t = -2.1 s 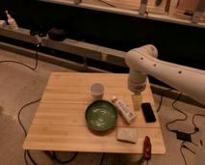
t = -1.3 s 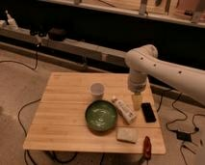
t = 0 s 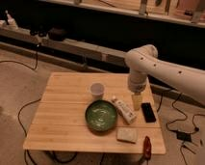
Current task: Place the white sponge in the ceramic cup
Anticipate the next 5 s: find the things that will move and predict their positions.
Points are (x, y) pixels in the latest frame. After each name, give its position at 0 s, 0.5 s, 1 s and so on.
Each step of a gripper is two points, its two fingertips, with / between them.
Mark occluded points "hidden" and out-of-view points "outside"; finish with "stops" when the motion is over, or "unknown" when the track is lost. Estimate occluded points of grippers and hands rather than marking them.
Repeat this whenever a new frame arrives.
white sponge: (127, 135) (127, 135) (127, 135) (127, 135) (127, 135) (127, 135) (127, 135) (127, 135) (127, 135) (126, 136) (123, 131)
robot's right gripper: (136, 111)/(130, 92) (136, 115)/(131, 94) (138, 123)/(133, 101) (138, 124)/(133, 102) (138, 132)/(133, 109) (136, 144)/(130, 119) (139, 151)/(133, 126) (139, 153)/(134, 129) (136, 148)/(132, 131) (134, 140)/(133, 136) (132, 131)/(131, 130)

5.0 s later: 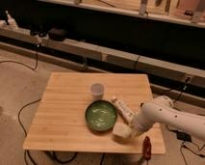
white sponge: (123, 131) (121, 119) (122, 102) (114, 97) (105, 92) (110, 89) (111, 89) (106, 90) (100, 90) (98, 88) (97, 86)
robot's right gripper: (132, 131)/(131, 130) (130, 122)/(130, 121) (132, 105)/(131, 103) (119, 100)/(118, 99) (113, 95)/(112, 94) (119, 90)/(119, 89) (119, 91)/(118, 90) (116, 92)/(115, 91) (107, 91)/(107, 90) (108, 89)/(107, 88) (105, 88)/(105, 87)

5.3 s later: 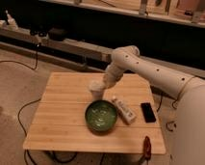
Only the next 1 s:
robot's right gripper: (107, 89)/(105, 84) (110, 94)/(104, 80) (110, 94)/(104, 80)

